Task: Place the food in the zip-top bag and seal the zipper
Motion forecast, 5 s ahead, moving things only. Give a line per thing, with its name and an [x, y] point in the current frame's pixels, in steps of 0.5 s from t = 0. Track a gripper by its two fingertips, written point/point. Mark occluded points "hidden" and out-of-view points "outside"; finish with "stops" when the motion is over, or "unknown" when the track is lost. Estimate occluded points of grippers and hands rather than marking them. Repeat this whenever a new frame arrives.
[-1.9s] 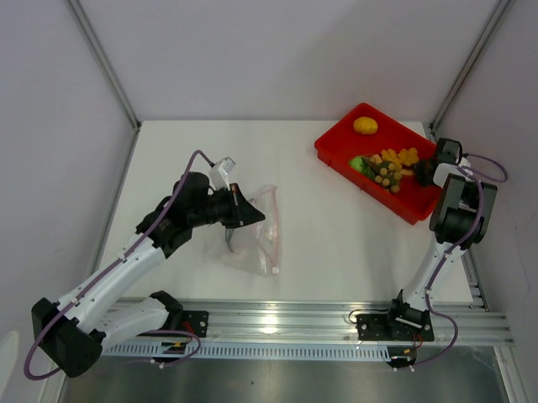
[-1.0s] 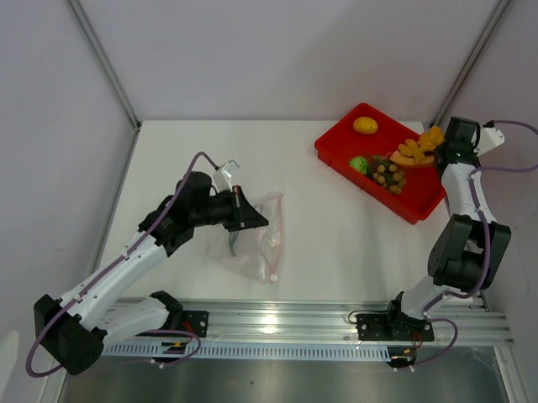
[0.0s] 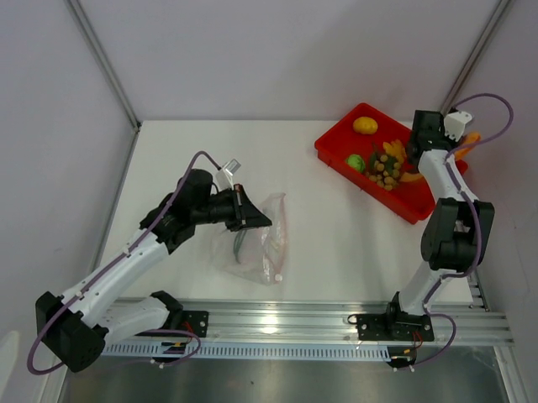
clear zip-top bag: [255, 242] [260, 231] [259, 225] [263, 219] [277, 211] [284, 213] [283, 212] [280, 214] [281, 217] [283, 222] [277, 227]
dark red and orange toy steak: [439, 160] [433, 144] [370, 151] [323, 164] [304, 177] [289, 217] [282, 228] [278, 230] [278, 232] [281, 236] [271, 242]
bunch of tan longan fruit: [384, 170] [407, 186] hidden [412, 184] [412, 184] [412, 184] [413, 184] [411, 185] [412, 185] [411, 186] [417, 180]
yellow toy ginger root: [398, 154] [406, 161] [408, 161] [408, 161] [408, 161] [408, 161] [408, 161] hidden [408, 161] stops
toy green onion: [243, 238] [250, 234] [241, 227] [242, 223] [264, 220] [269, 223] [266, 223] [263, 223] [263, 226] [262, 228] [253, 230]
robot's left gripper: [271, 222]/[271, 222] [273, 207]/[273, 207] [275, 203]/[275, 203] [281, 194]/[281, 194] [285, 185]/[285, 185] [287, 182]/[287, 182] [281, 186]/[281, 186] [276, 193]/[276, 193] [276, 201]/[276, 201] [277, 207]/[277, 207] [282, 208]/[282, 208]
robot's right gripper: [452, 161]/[452, 161] [446, 138]/[446, 138] [387, 145]/[387, 145] [344, 161]/[344, 161] [324, 171]/[324, 171] [285, 197]/[318, 194] [337, 168]/[369, 172] [380, 149]/[407, 160] [411, 164]/[436, 176] [403, 188]/[426, 199] [409, 187]/[419, 192]

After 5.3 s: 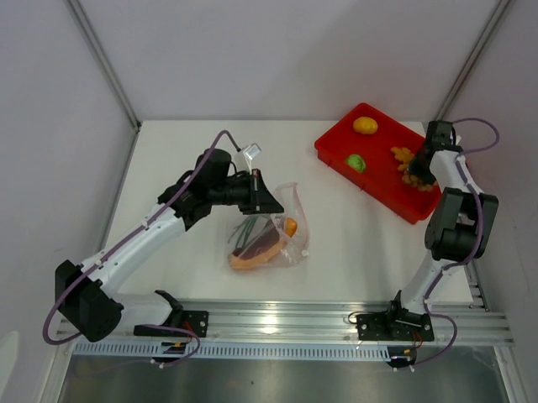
clear zip-top bag: [272, 231] [266, 234] [254, 238] [251, 242] [248, 246] [245, 245] [252, 232] [249, 260] [223, 282] [230, 274] [240, 263]
dark red and orange toy steak: [262, 246] [256, 249] [244, 251] [242, 253] [240, 255] [238, 251] [245, 233] [255, 265] [231, 291] [237, 282] [248, 270]
bunch of tan longan fruit: [419, 173] [353, 151] [321, 227] [312, 243] [299, 253] [284, 255] [282, 252] [281, 244] [264, 252] [274, 247] [283, 229]
toy green onion: [245, 232] [240, 233] [226, 234] [226, 236] [226, 238] [236, 231] [254, 210] [238, 253] [203, 277] [210, 268] [222, 262]
robot's left gripper: [283, 210]/[283, 210] [284, 213]/[284, 213] [274, 217]/[274, 217] [271, 218]/[271, 218] [276, 229]/[276, 229] [278, 233]/[278, 233] [277, 239]/[277, 239] [282, 240]/[282, 240] [279, 243]/[279, 243] [285, 240]/[285, 240] [296, 247]/[296, 247]
robot's right gripper: [414, 175]/[424, 180] [348, 157]/[361, 159] [318, 235]/[330, 232] [314, 259]/[326, 255] [291, 257]/[301, 252] [273, 265]/[280, 262] [274, 252]/[281, 250] [263, 248]/[269, 243] [249, 250]/[254, 249] [263, 241]/[267, 242] [277, 220]/[281, 227]

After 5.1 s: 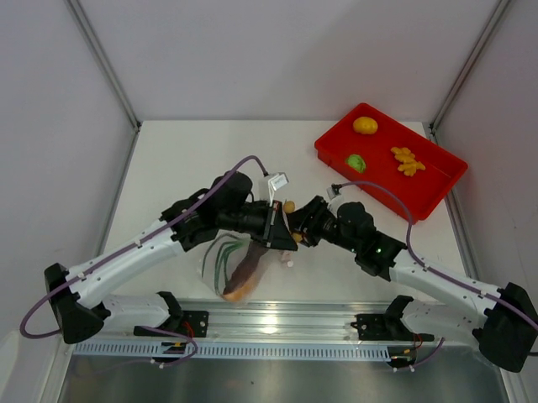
clear zip-top bag: [241, 262] [251, 292] [267, 303] [266, 295] [265, 285] [287, 275] [310, 267] [316, 255] [322, 241] [323, 245] [320, 248]
dark red and orange toy steak: [250, 269] [260, 301] [277, 317] [263, 312] [261, 300] [287, 288] [312, 280] [321, 262] [329, 244] [330, 252] [327, 256]
bunch of tan longan fruit: [284, 227] [270, 251] [276, 267] [277, 275] [269, 275] [287, 268] [306, 262] [310, 256] [313, 247] stops
toy green onion: [223, 261] [231, 303] [245, 313] [241, 298] [241, 286] hidden hidden hidden hidden hidden hidden
robot's left gripper: [297, 248]/[297, 248] [299, 244]/[299, 244] [288, 242]/[288, 242] [288, 238]/[288, 238] [289, 246]/[289, 246] [290, 240]/[290, 240] [292, 235]/[292, 235] [298, 232]/[298, 232] [297, 230]/[297, 230] [299, 223]/[299, 223] [292, 234]/[292, 234]
robot's right gripper: [276, 220]/[280, 227] [261, 234]/[267, 237] [271, 268]/[276, 264] [282, 280]/[285, 274] [267, 285]/[269, 275] [277, 274]/[292, 260] [292, 265]/[308, 255] [298, 238]/[306, 237] [300, 235]/[302, 235] [295, 253]/[307, 249] [303, 244]/[308, 243]

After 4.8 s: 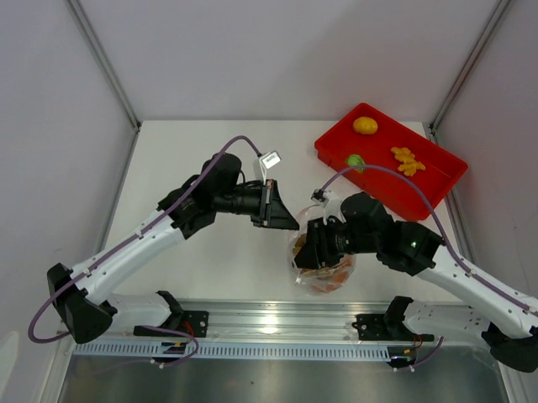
clear zip-top bag: [322, 251] [317, 243] [313, 237] [313, 236] [313, 236] [314, 236] [312, 236] [310, 239] [305, 243] [299, 249] [294, 248]
dark red and orange toy steak: [329, 259] [325, 253] [323, 247] [323, 246] [323, 246] [323, 246] [321, 244] [317, 244] [314, 248] [311, 255] [307, 258]
bunch of tan longan fruit: [311, 249] [309, 244] [308, 239] [308, 239] [308, 240] [309, 240] [309, 241] [305, 246] [302, 251] [297, 258] [292, 257]
toy green onion: hidden hidden hidden hidden hidden hidden hidden [297, 264] [291, 269] [283, 274] [278, 271]
robot's left gripper: [299, 226]/[299, 226] [287, 242]/[287, 242] [291, 235]/[291, 235] [292, 233]/[292, 233] [292, 234]/[292, 234] [295, 235]/[295, 235] stops
robot's right gripper: [293, 263]/[298, 260] [303, 239]/[307, 239] [308, 242]/[312, 243] [329, 215]/[340, 215] [329, 210]/[337, 210] [326, 213]/[332, 213] [323, 220]/[328, 221] [322, 211]/[328, 211] [315, 209]/[320, 209] [310, 220]/[315, 221] [313, 203]/[313, 203]

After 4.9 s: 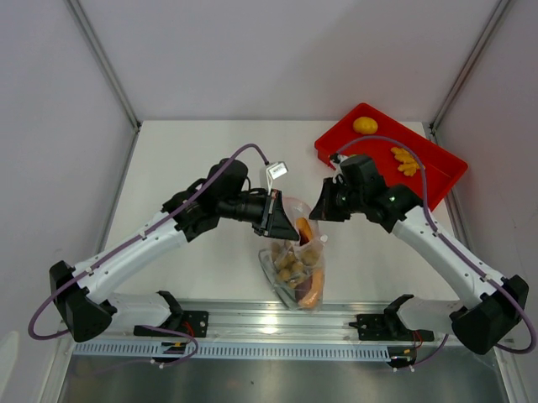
clear zip-top bag: [295, 255] [293, 230] [283, 238] [280, 233] [268, 236] [254, 224] [261, 227] [264, 226] stops
dark red and orange toy steak: [308, 264] [304, 245] [289, 251] [283, 241] [270, 243] [258, 230] [265, 236] stops
bunch of tan longan fruit: [293, 263] [289, 244] [277, 255] [275, 256] [260, 258] [251, 250] [259, 252] stops
toy green onion: [277, 278] [282, 255] [266, 261] hidden hidden [234, 235] [244, 239] stops
robot's left gripper: [299, 237]/[299, 237] [272, 225]/[272, 225] [271, 218]/[271, 218] [265, 226]/[265, 226] [258, 222]/[258, 222] [246, 199]/[246, 199] [249, 205]/[249, 205] [251, 199]/[251, 199] [254, 201]/[254, 201] [256, 200]/[256, 200] [259, 203]/[259, 203]
robot's right gripper: [311, 216]/[311, 216] [307, 212]/[307, 212] [299, 210]/[299, 210] [292, 220]/[292, 220] [285, 207]/[285, 207] [270, 198]/[270, 198] [271, 198]/[282, 194] [320, 136]/[346, 139] [356, 124]/[379, 135] [362, 119]/[375, 138] [367, 119]/[374, 140]

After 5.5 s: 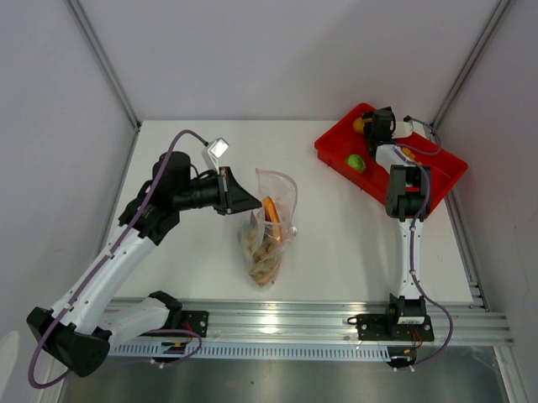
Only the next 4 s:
clear zip-top bag: [268, 227] [268, 227] [270, 228] [271, 229] [271, 233] [271, 239] [271, 240] [270, 243] [271, 245]
dark red and orange toy steak: [269, 238] [269, 238] [271, 238] [272, 239] [272, 242] [271, 248] [268, 250] [267, 252] [266, 254]
bunch of tan longan fruit: [263, 254] [263, 254] [263, 254] [264, 254] [265, 258] [262, 264] [261, 265] [260, 267] [260, 270]
yellow toy lemon: [364, 125] [361, 126] [358, 129] [371, 118] [358, 128] [310, 174] [291, 221] [283, 229] [272, 246]
robot's left gripper: [261, 203]/[261, 203] [261, 203]/[261, 203] [262, 207]/[262, 207] [261, 213]/[261, 213] [262, 221]/[262, 221] [264, 224]/[264, 224] stops
robot's right gripper: [367, 115]/[372, 135] [366, 119]/[368, 132] [364, 122]/[366, 135] [378, 111]/[381, 125] [364, 110]/[373, 121] [304, 166]/[318, 166] [282, 215]/[299, 210] [278, 214]/[296, 208] [278, 205]/[310, 198]

